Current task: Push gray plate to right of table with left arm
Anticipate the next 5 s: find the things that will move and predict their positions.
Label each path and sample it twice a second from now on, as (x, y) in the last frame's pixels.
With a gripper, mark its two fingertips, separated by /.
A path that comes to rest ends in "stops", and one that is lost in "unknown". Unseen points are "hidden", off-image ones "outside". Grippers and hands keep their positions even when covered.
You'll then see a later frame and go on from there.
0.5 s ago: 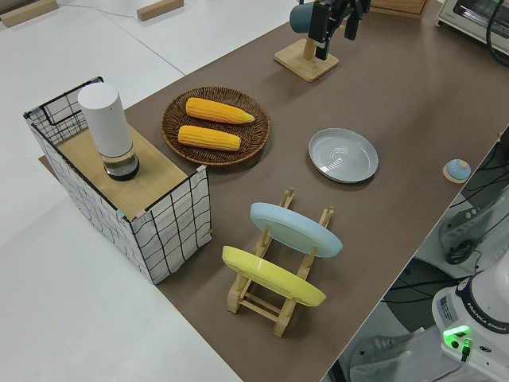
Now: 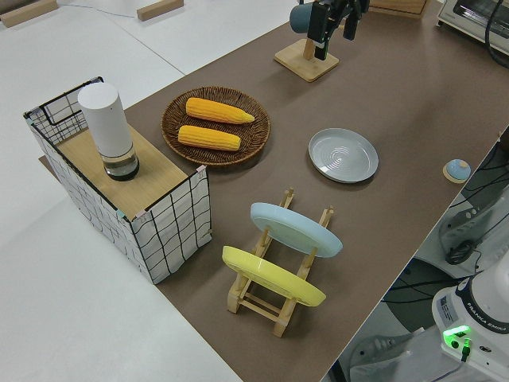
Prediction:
gray plate: (344, 155) (344, 155) (344, 155) (344, 155) (344, 155) (344, 155) (345, 156) (351, 155) (368, 140) (391, 120) (415, 100)
black robot gripper: (320, 58)/(348, 38) (322, 82)/(349, 61) (324, 105)/(349, 84) (325, 129)/(349, 107) (326, 151)/(348, 128) (326, 172)/(347, 150) (328, 186)/(344, 167) (334, 176)/(341, 168) (352, 160)/(359, 152) (378, 139)/(384, 132) (404, 117)/(410, 111)

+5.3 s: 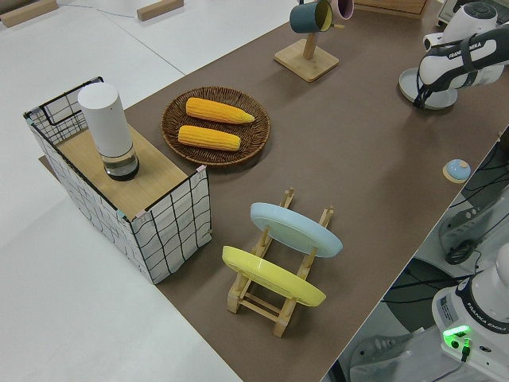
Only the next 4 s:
black robot gripper: (418, 106)/(424, 100) (419, 103)/(428, 93) (419, 101)/(433, 86) (407, 101)/(421, 84) (384, 97)/(400, 79) (365, 86)/(383, 67) (347, 72)/(369, 54) (331, 60)/(355, 43) (318, 55)/(345, 37)

